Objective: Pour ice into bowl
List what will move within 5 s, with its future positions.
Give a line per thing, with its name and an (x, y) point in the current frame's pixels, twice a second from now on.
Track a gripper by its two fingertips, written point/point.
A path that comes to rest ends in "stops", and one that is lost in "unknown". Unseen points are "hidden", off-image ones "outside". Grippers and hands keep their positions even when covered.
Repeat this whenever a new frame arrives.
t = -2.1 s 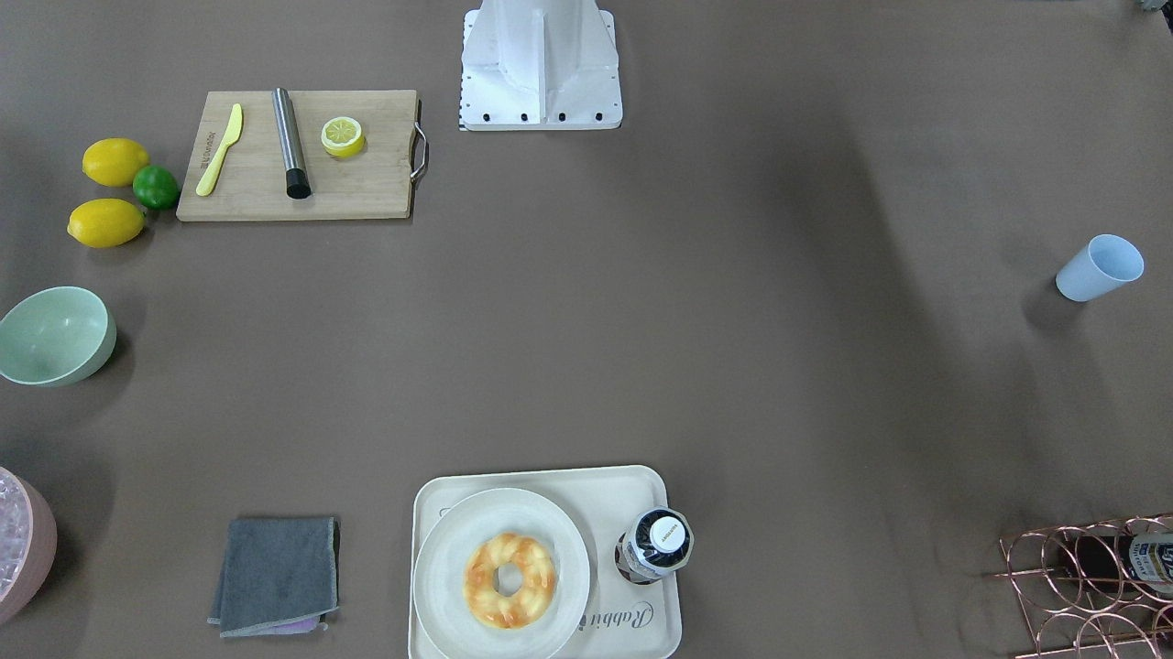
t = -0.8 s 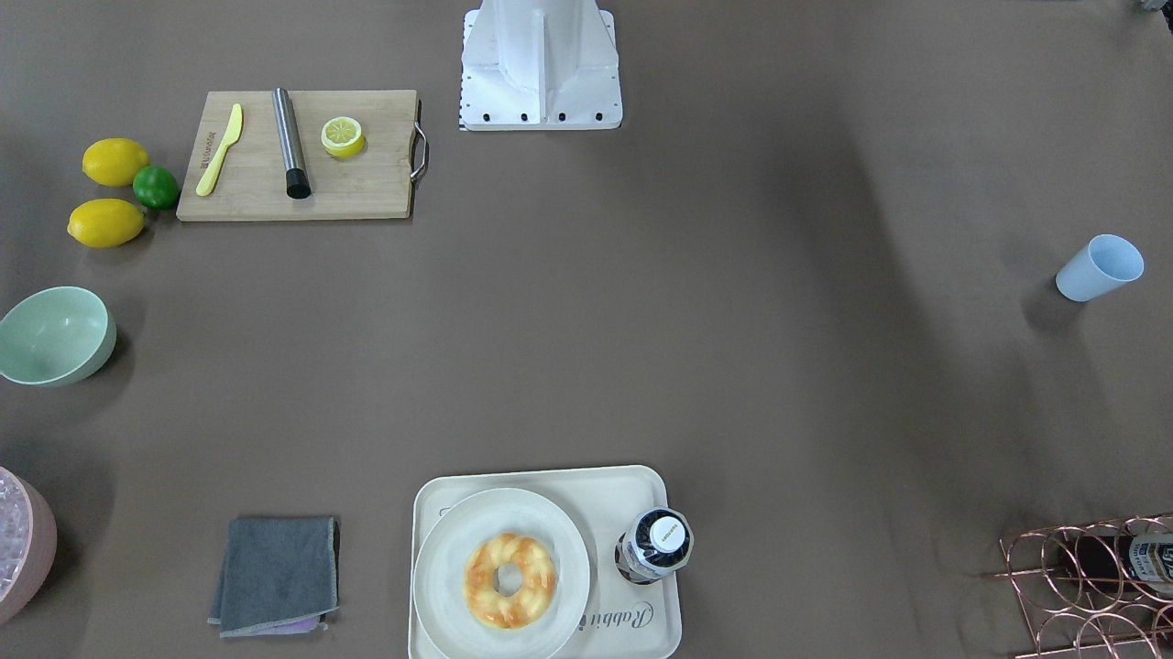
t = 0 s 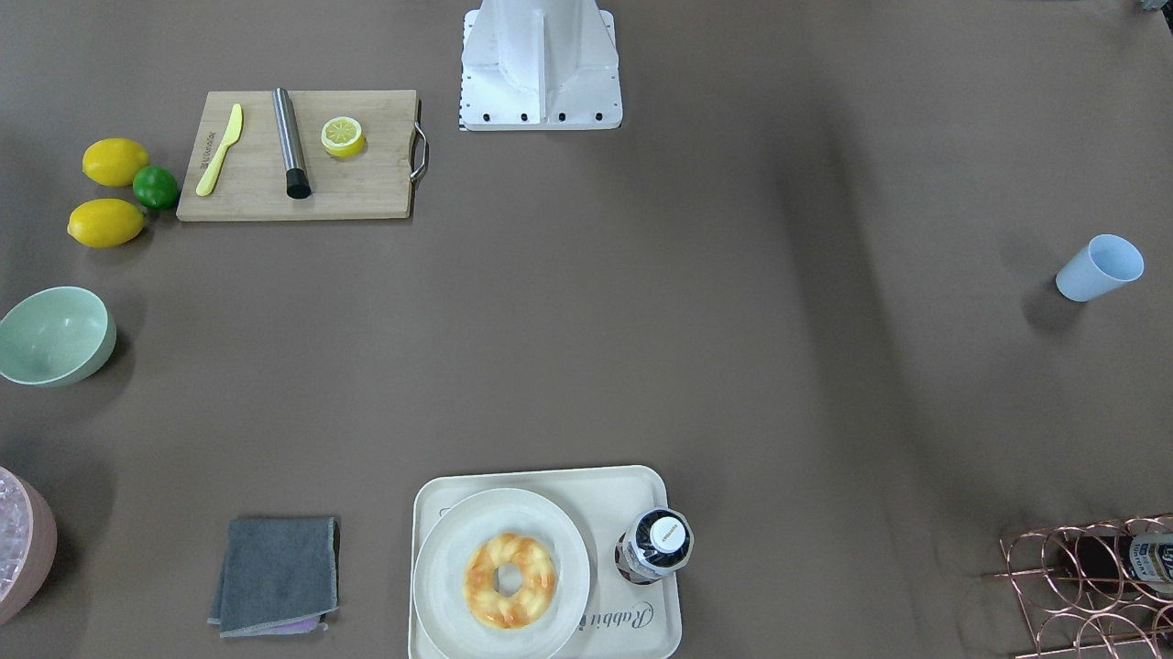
mint green bowl: (55, 337) (55, 337) (55, 337) (55, 337) (55, 337) (55, 337) (56, 335) (80, 332) (144, 335) (208, 338) (331, 343)
robot's left gripper: outside outside outside outside (1169, 204)/outside (1128, 221)/(1144, 279) (1080, 227)/(1095, 284) (1049, 228)/(1065, 283) (1047, 228)/(1062, 281) (1058, 232)/(1072, 286) (1069, 237)/(1084, 292)
robot's right gripper: outside outside outside (8, 333)/outside (22, 327)/outside (35, 329)/outside (27, 333)/(10, 335) (29, 336)/(24, 337) (55, 333)/(51, 333) (127, 333)/(123, 334) (271, 342)/(267, 343)

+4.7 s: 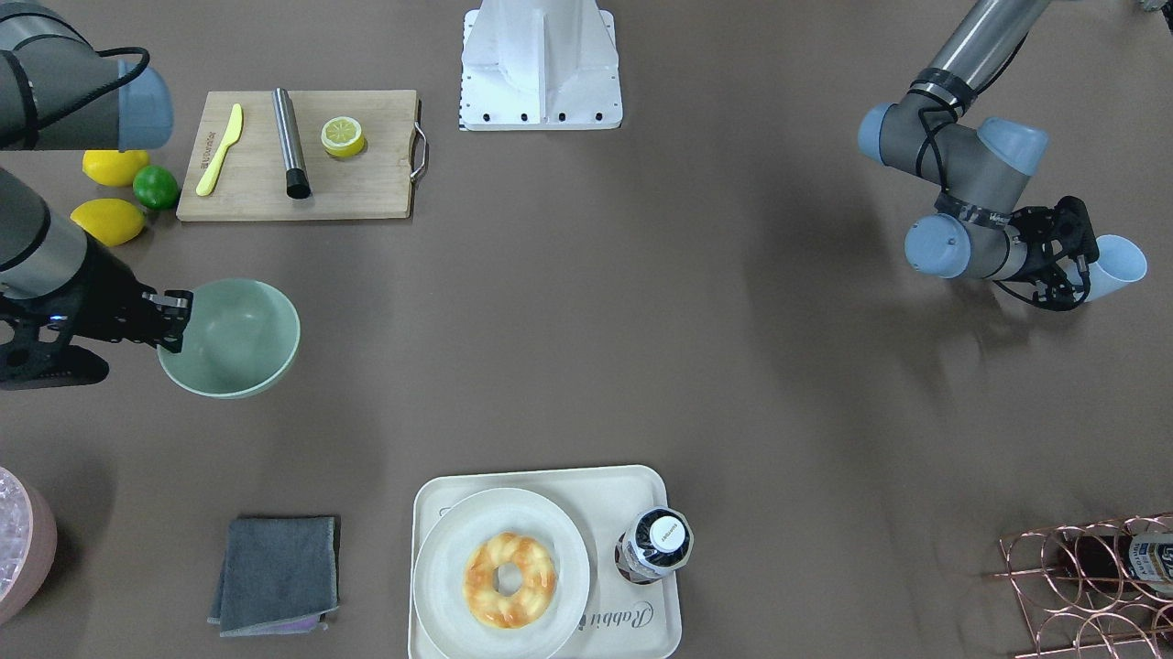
mint green bowl: (229, 339) (382, 346) (484, 330) (563, 315) (602, 303) (640, 291) (663, 285) stops
light blue cup: (1103, 267) (1103, 267) (1105, 270) (1104, 277) (1097, 290) (1090, 303) (1077, 310) (1058, 306) (1038, 301) (1001, 292) (957, 282)
robot's left gripper: (1062, 234)/(1076, 288) (1075, 242)/(1090, 296) (1090, 249)/(1106, 303) (1103, 260)/(1116, 299) (1097, 268)/(1111, 308) (1084, 293)/(1099, 335) (1073, 296)/(1086, 340) (1052, 289)/(1064, 335) (1037, 290)/(1049, 336) (999, 286)/(1007, 333) (920, 261)/(922, 309)
robot's right gripper: (171, 336)/(166, 337) (320, 343)/(316, 343) (440, 321)/(436, 321) (548, 310)/(544, 310) (603, 287)/(600, 288) (623, 291)/(619, 292) (614, 293)/(611, 294) (611, 295)/(606, 296) (634, 292)/(577, 301) (544, 326)/(464, 338) (292, 391)/(197, 411)

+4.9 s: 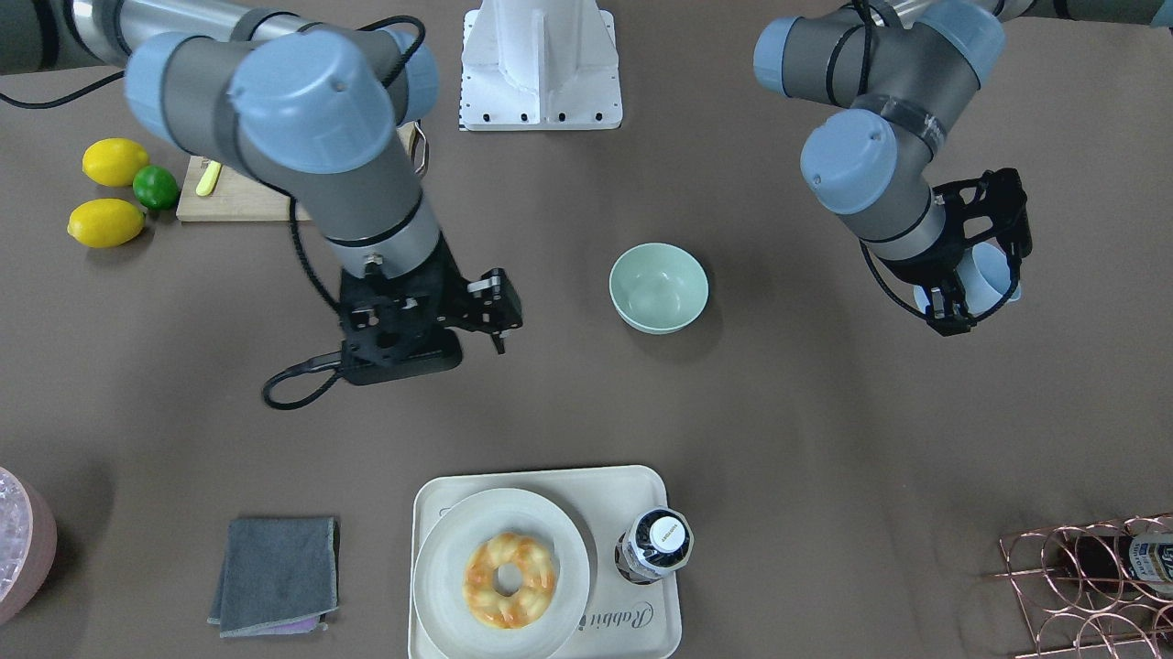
light blue cup: (968, 284) (888, 267) (809, 252) (735, 250) (674, 251) (651, 260) (629, 269) (619, 274) (619, 275) stops
robot's left gripper: (931, 264)/(934, 311) (842, 252)/(839, 298) (792, 248)/(786, 293) (746, 250)/(740, 292) (673, 245)/(667, 284) (621, 253)/(617, 289) (611, 268)/(613, 303) (610, 266)/(619, 298) (606, 272)/(618, 299) (600, 279)/(616, 304) (598, 290)/(620, 311)
robot's right gripper: (336, 383)/(242, 402) (55, 389)/outside outside outside outside outside outside outside outside stops

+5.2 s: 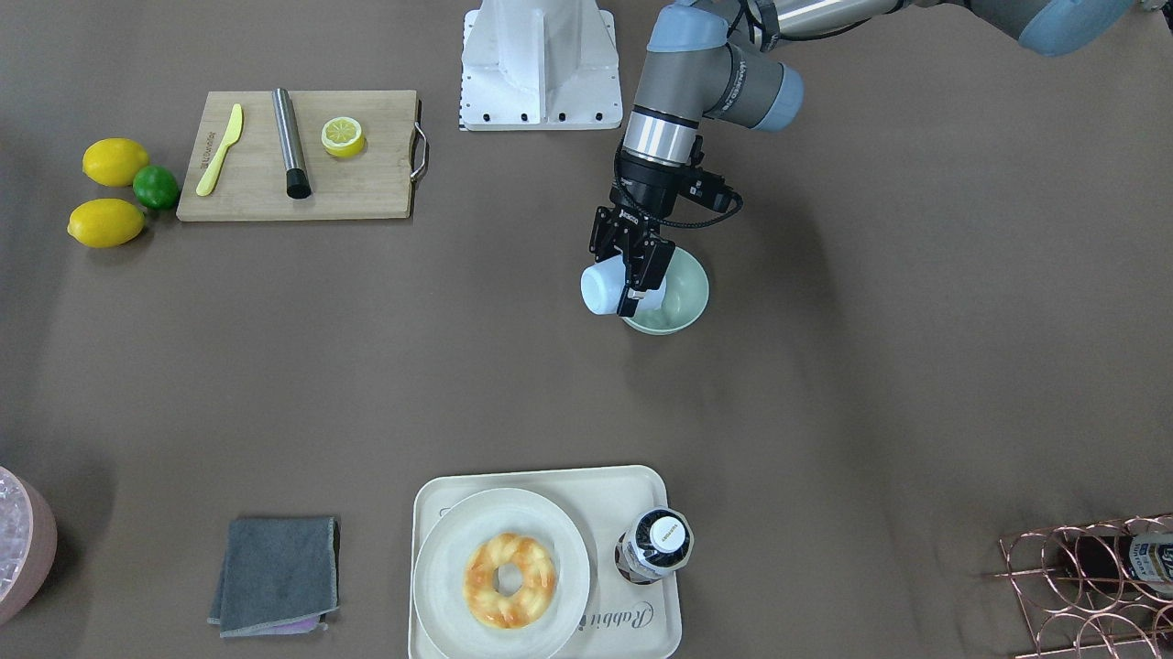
light blue cup: (621, 287) (642, 294) (708, 302) (777, 310) (847, 318) (940, 285) (1033, 252) (1120, 222) (1124, 230) stops
robot's left gripper: (601, 295)/(625, 315) (616, 303)/(646, 319) (620, 299)/(649, 313) (671, 304)/(697, 326) (807, 322)/(833, 352) (926, 282)/(955, 315) (1025, 228)/(1054, 262) (1113, 203)/(1133, 242) (1141, 217)/(1156, 256) (1127, 227)/(1139, 265) (1116, 224)/(1129, 273)
robot's right gripper: outside outside outside outside outside outside outside (45, 397)/outside (273, 390)/(186, 375) (464, 349)/(384, 341) (604, 298)/(532, 299)

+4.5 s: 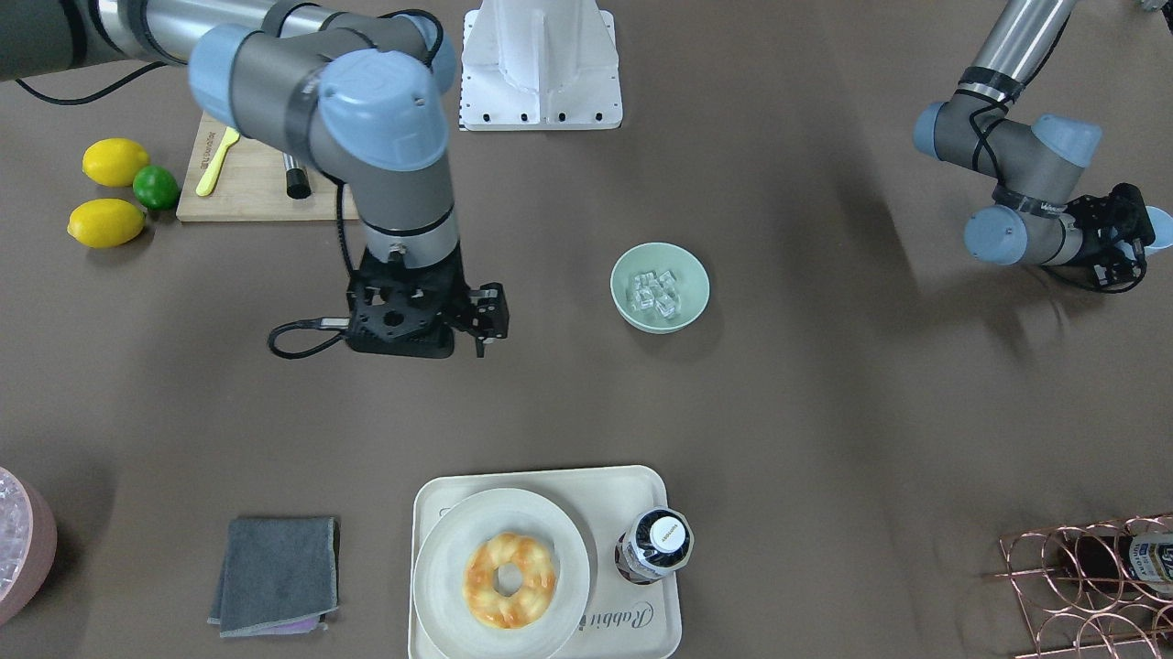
mint green bowl: (660, 287) (660, 287) (660, 287) (660, 287) (660, 287) (673, 294) (665, 305) (618, 317) (572, 329) (421, 343) (276, 355)
clear ice cubes: (654, 293) (654, 293) (654, 293) (654, 293) (654, 293) (671, 305) (668, 319) (625, 331) (581, 342) (439, 352) (315, 361)
robot's left gripper: (1127, 227)/(1139, 265) (1115, 223)/(1129, 274) (1099, 208)/(1113, 262) (1071, 177)/(1081, 235) (1103, 187)/(1097, 252) outside outside outside outside outside outside
robot's right gripper: (475, 346)/(396, 338) (609, 297)/(538, 298) (656, 312)/(590, 315) (660, 314)/(596, 318) (660, 301)/(604, 306) (643, 305)/(624, 307) (633, 310)/(630, 310) (599, 323)/(596, 323) (461, 348)/(458, 349) (281, 361)/(277, 362) (115, 371)/(111, 372)

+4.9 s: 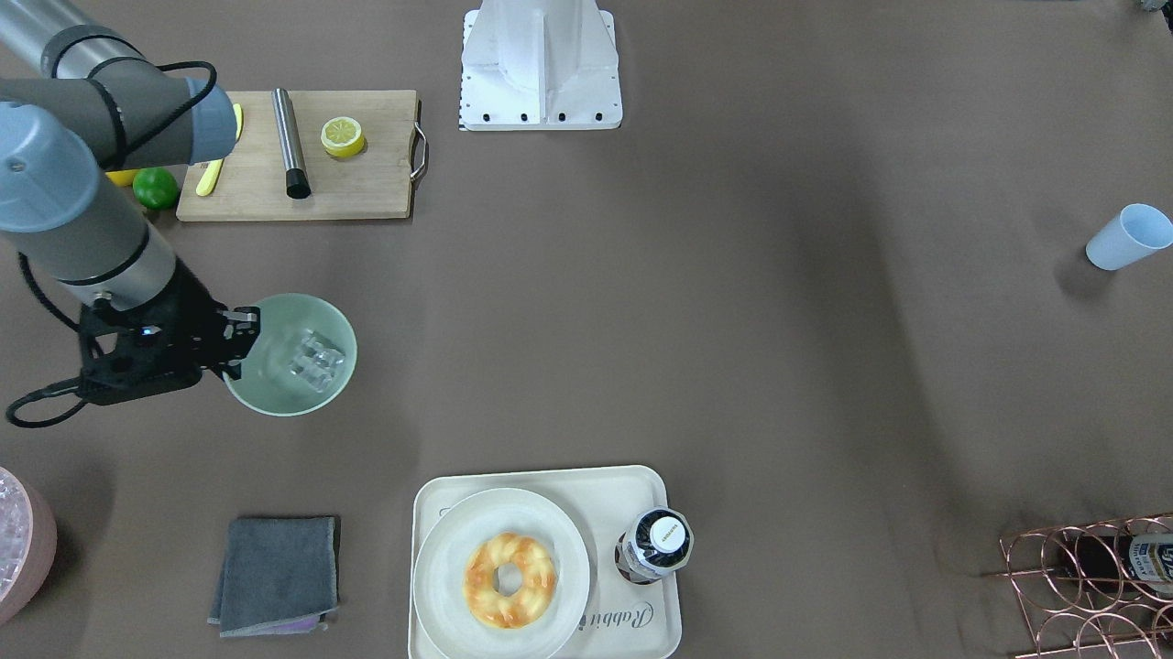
mint green bowl: (290, 355) (192, 354) (93, 353) (2, 351) hidden hidden (4, 348) stops
robot's right gripper: (137, 371)/(133, 372) outside outside outside outside outside outside outside outside outside outside

